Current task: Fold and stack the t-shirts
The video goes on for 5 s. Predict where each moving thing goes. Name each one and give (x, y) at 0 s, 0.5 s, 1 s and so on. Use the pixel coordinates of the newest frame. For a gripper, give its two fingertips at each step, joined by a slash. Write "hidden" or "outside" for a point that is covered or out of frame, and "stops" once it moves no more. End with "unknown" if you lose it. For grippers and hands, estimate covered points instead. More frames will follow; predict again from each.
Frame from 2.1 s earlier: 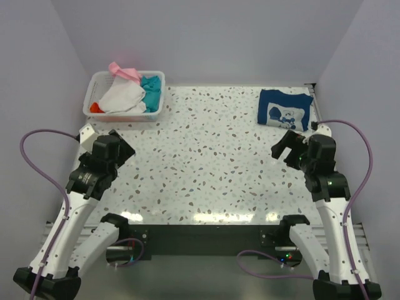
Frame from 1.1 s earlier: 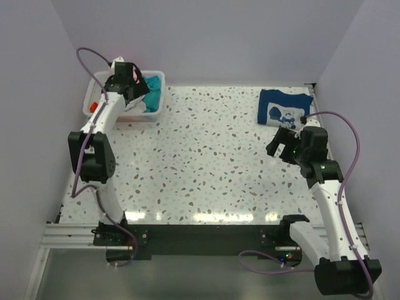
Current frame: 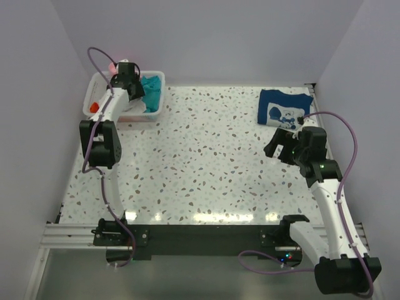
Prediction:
white t-shirt: (123, 97) (124, 99) (126, 94) (140, 73) (159, 99) (202, 128) (196, 155) (189, 157) stops
robot's left gripper: (129, 97)/(140, 94) (134, 94)/(134, 94) (133, 88)/(133, 88) (113, 38)/(113, 38) (158, 42)/(158, 42) (195, 81)/(195, 82) (158, 130)/(164, 127) (131, 164)/(149, 151) (141, 174)/(156, 164) (147, 166)/(154, 162) (151, 161)/(151, 161)
robot's right gripper: (265, 148)/(285, 154) (265, 148)/(285, 154) (264, 149)/(284, 154) (263, 149)/(283, 155) (262, 149)/(283, 154) (263, 149)/(283, 154) (262, 151)/(283, 156) (252, 157)/(272, 159) (229, 165)/(249, 164) (225, 166)/(244, 166) (224, 168)/(243, 167)

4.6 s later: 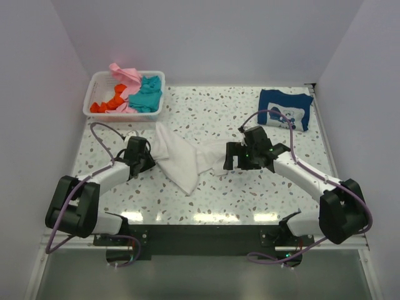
white t-shirt: (189, 157) (189, 157) (188, 157) (186, 157) (188, 158) (192, 159) (197, 160) (202, 162) (207, 171) stops
robot's left gripper: (148, 164)/(153, 162) (151, 160)/(151, 160) (148, 152)/(148, 152) (146, 150)/(146, 150) (143, 147)/(143, 147) (121, 126)/(121, 126) (108, 130)/(108, 130) (97, 121)/(97, 121) (134, 139)/(135, 139) (138, 154)/(157, 145) (164, 199)/(180, 194)
robot's right gripper: (224, 167)/(243, 167) (223, 169)/(242, 169) (220, 167)/(236, 167) (218, 170)/(228, 169) (231, 161)/(231, 161) (264, 132)/(264, 132) (289, 141)/(289, 141) (298, 146)/(299, 146) (260, 152)/(260, 152) (257, 153)/(257, 153) (257, 154)/(258, 154)

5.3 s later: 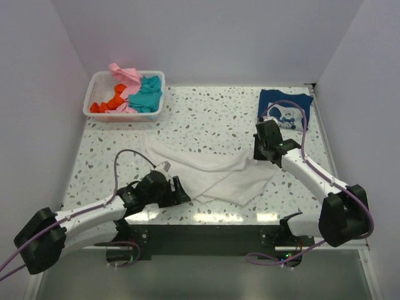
white t-shirt: (209, 173) (209, 173) (209, 173) (212, 173) (224, 166) (225, 146) (235, 172) (212, 184) stops
robot's left gripper: (177, 202)/(190, 199) (183, 201)/(192, 201) (188, 198)/(193, 198) (183, 192)/(183, 192) (173, 138)/(173, 138) (150, 117)/(150, 117) (143, 115)/(143, 115) (152, 130)/(152, 130) (154, 139)/(156, 138) (142, 136)/(161, 126) (157, 165)/(175, 158)
robot's right gripper: (257, 155)/(258, 155) (257, 156)/(258, 156) (258, 155)/(258, 155) (259, 154)/(260, 154) (276, 126)/(277, 126) (331, 112)/(332, 112) (333, 123)/(334, 122) (251, 125)/(252, 125) (230, 124)/(231, 124) (222, 120)/(242, 116) (224, 146)/(243, 141)

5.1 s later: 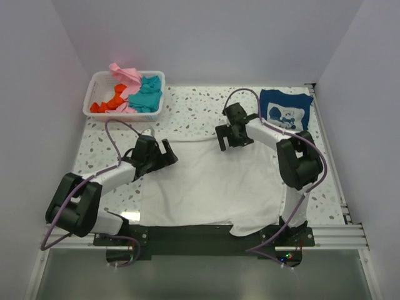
white t-shirt: (212, 181) (213, 176) (213, 170) (210, 169) (207, 171) (205, 174) stops
robot's left gripper: (159, 165)/(177, 159) (161, 163)/(178, 157) (157, 164)/(174, 158) (151, 167)/(169, 160) (150, 165)/(168, 159) (150, 162)/(168, 156) (156, 158)/(174, 153) (160, 163)/(178, 158) stops
robot's right gripper: (224, 149)/(242, 145) (217, 134)/(236, 131) (223, 98)/(240, 99) (226, 119)/(244, 118) (231, 153)/(250, 152) (240, 171)/(260, 174) (230, 134)/(250, 133) (218, 134)/(228, 120) (223, 138)/(230, 123) (226, 131)/(229, 127) (231, 124)/(231, 124)

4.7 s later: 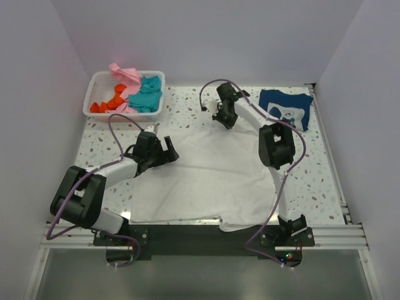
white t-shirt: (204, 176) (204, 174) (204, 173) (203, 173) (202, 174) (201, 172) (201, 166) (201, 163) stops
robot's left gripper: (160, 161)/(177, 156) (160, 161)/(177, 156) (159, 160)/(177, 155) (159, 160)/(177, 155) (150, 156)/(169, 150) (147, 154)/(165, 147) (147, 147)/(165, 140) (147, 147)/(165, 140) (140, 155)/(158, 146) (140, 167)/(158, 158) (140, 167)/(158, 158)
robot's right gripper: (228, 128)/(228, 127) (234, 117)/(234, 117) (242, 108)/(243, 107) (239, 105)/(255, 94) (238, 125)/(259, 123) (238, 151)/(258, 149) (234, 141)/(253, 140) (234, 138)/(253, 136) (231, 160)/(253, 158) (228, 224)/(249, 216) (235, 213)/(255, 211)

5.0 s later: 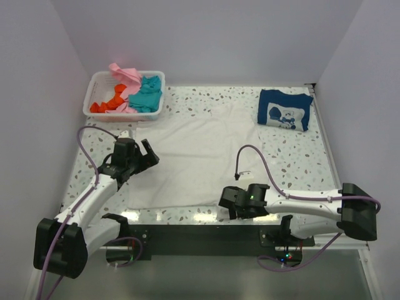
robot's right gripper: (235, 214)/(255, 211) (237, 204)/(256, 203) (231, 187)/(249, 185) (224, 179)/(245, 173) (229, 208)/(248, 204) (230, 202)/(244, 200) (237, 205)/(240, 204) (243, 218)/(243, 218) (243, 230)/(266, 229) (230, 198)/(253, 199) (227, 153)/(248, 155)

